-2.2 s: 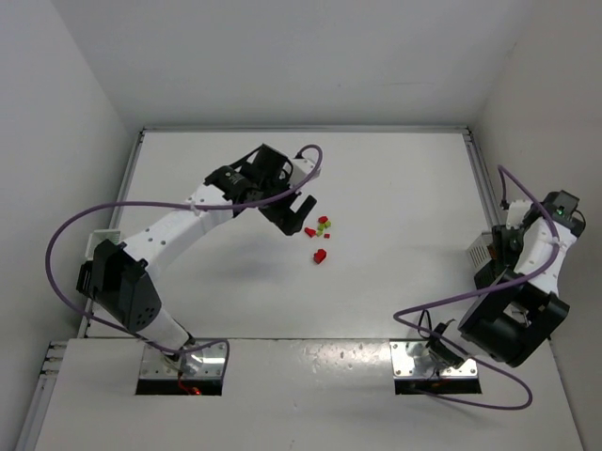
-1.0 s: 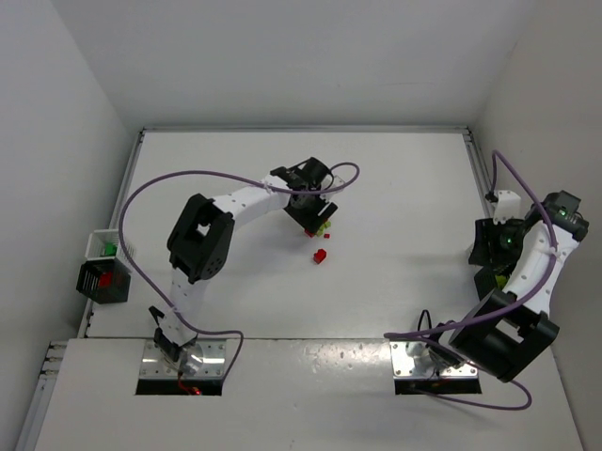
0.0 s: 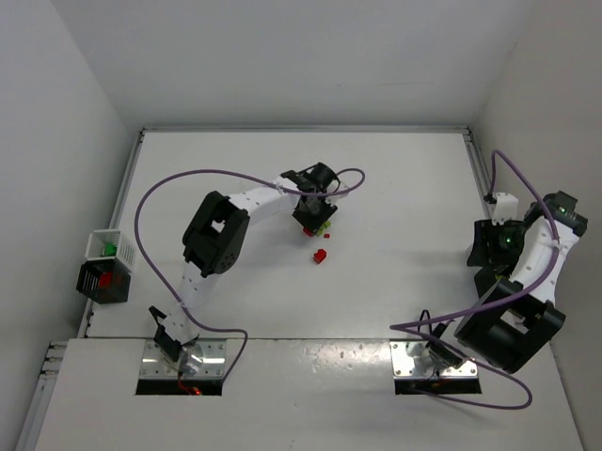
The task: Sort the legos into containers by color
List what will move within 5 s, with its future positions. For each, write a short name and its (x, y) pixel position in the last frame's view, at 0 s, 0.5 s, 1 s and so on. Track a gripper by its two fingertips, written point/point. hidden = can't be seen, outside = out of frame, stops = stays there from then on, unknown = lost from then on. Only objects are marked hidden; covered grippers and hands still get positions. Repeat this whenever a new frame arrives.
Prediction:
red wedge-shaped lego: (309, 231) (309, 231) hidden hidden (256, 198) stops
tiny red lego: (326, 236) (326, 236) (326, 236) (326, 236) (326, 236) (326, 236) (327, 236) (332, 236) (334, 237) (336, 239) (339, 242)
small lime lego: (319, 233) (319, 233) (319, 233) (319, 233) (319, 233) (319, 233) (320, 233) (325, 235) (329, 237) (331, 239) (334, 242)
robot's left gripper: (308, 227)/(315, 234) (304, 226)/(311, 233) (265, 186)/(274, 191) (252, 194)/(261, 197) stops
robot's right gripper: (469, 263)/(484, 262) (439, 252)/(452, 250) (351, 226)/(361, 222) (323, 221)/(340, 215) (323, 227)/(337, 222) (319, 229)/(335, 224) (315, 229)/(329, 224) (320, 231)/(330, 227) (328, 234)/(333, 232) (329, 238)/(335, 236) (334, 240)/(335, 239)

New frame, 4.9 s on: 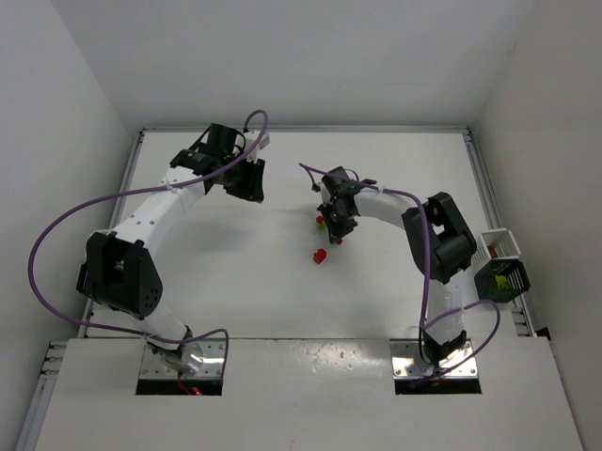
red wedge-shaped lego: (257, 199) (229, 196) (125, 224) (110, 263) (108, 274) hidden hidden hidden hidden hidden hidden
robot's left gripper: (254, 194)/(263, 197) (225, 190)/(234, 193) (122, 218)/(135, 218) (88, 268)/(102, 266) (92, 278)/(105, 275) (80, 272)/(112, 267) (150, 211)/(175, 217) (253, 211)/(271, 225) (259, 209)/(277, 223) (259, 206)/(277, 220) (251, 203)/(270, 215)
robot's right gripper: (333, 239)/(334, 239) (335, 220)/(337, 219) (334, 222)/(336, 221) (329, 222)/(331, 221) (330, 224)/(332, 223) (336, 224)/(337, 223) (398, 216)/(400, 215) (483, 238)/(486, 238) (517, 267)/(519, 267) (512, 277)/(517, 277) (498, 259)/(507, 258)

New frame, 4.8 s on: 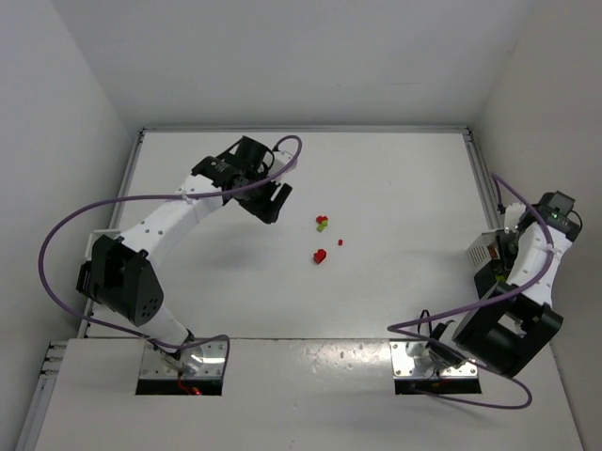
large red lego: (320, 256) (320, 256) (320, 256) (320, 256) (320, 256) (320, 256) (320, 256) (320, 256) hidden hidden (293, 230)
robot's left gripper: (258, 206)/(277, 219) (219, 195)/(240, 202) (192, 201)/(216, 206) (194, 206)/(216, 213) (194, 204)/(216, 211) (194, 203)/(216, 210) (208, 207)/(227, 217) (277, 231)/(292, 250) (314, 247)/(327, 264) (318, 251)/(328, 264) (309, 245)/(314, 250)
robot's right gripper: (506, 276)/(519, 275) (435, 237)/(442, 232) (332, 255)/(339, 247) (317, 224)/(325, 218) (318, 234)/(328, 228) (315, 231)/(324, 226) (327, 233)/(330, 232) (371, 198)/(374, 197) (383, 199)/(387, 199) stops

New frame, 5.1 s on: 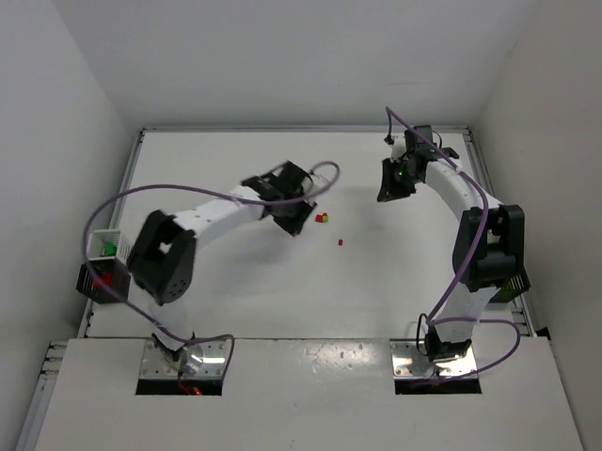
large red lego: (293, 230) (216, 245) (139, 260) hidden hidden hidden (98, 279) stops
robot's left gripper: (293, 226)/(299, 231) (150, 211)/(160, 212) (101, 259)/(111, 258) (90, 269)/(102, 267) (107, 249)/(126, 248) (266, 211)/(273, 221) (307, 208)/(311, 222) (320, 217)/(320, 232) (321, 213)/(320, 227) (322, 216)/(322, 221) (283, 204)/(286, 209)
robot's right gripper: (380, 199)/(384, 199) (368, 204)/(371, 203) (359, 209)/(362, 209) (359, 210)/(362, 209) (362, 211)/(365, 210) (375, 216)/(379, 216) (380, 216)/(383, 216) (378, 216)/(382, 216) (377, 217)/(380, 216) stops

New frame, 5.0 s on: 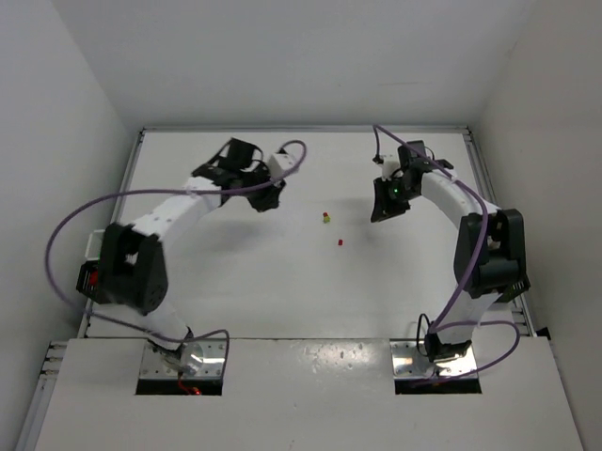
robot's left gripper: (275, 200)/(278, 205) (149, 239)/(158, 241) (101, 281)/(110, 281) (88, 284)/(97, 283) (68, 256)/(107, 253) (194, 171)/(224, 187) (279, 204)/(301, 228) (300, 205)/(320, 229) (298, 211)/(318, 235) (301, 218)/(320, 238) (319, 209)/(334, 222)
robot's right gripper: (374, 220)/(377, 219) (363, 225)/(366, 225) (360, 225)/(363, 225) (361, 225)/(364, 225) (374, 221)/(377, 220) (440, 214)/(445, 213) (506, 256)/(512, 256) (515, 277)/(521, 277) (508, 273)/(522, 273) (489, 262)/(524, 262) (481, 262)/(514, 262)

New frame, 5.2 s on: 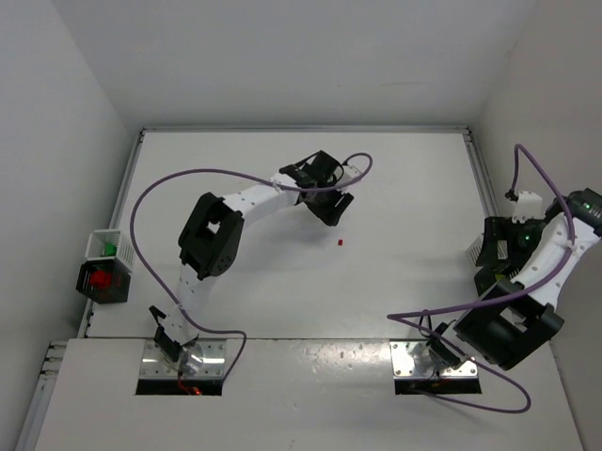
robot's left gripper: (325, 212)/(337, 224) (339, 234)/(345, 247) (340, 232)/(345, 246) (339, 234)/(343, 248) (343, 241)/(345, 246) (340, 236)/(343, 248) (340, 241)/(341, 245) (334, 243)/(336, 247) (304, 199)/(308, 202) (221, 187)/(226, 188) (134, 202)/(141, 201)
robot's right gripper: (478, 263)/(512, 264) (474, 268)/(507, 269) (473, 269)/(505, 270) (473, 270)/(504, 271) (472, 270)/(503, 272) (472, 271)/(502, 272) (472, 271)/(501, 273) (470, 269)/(498, 270) (423, 245)/(443, 244) (361, 219)/(379, 213) (343, 230)/(360, 220)

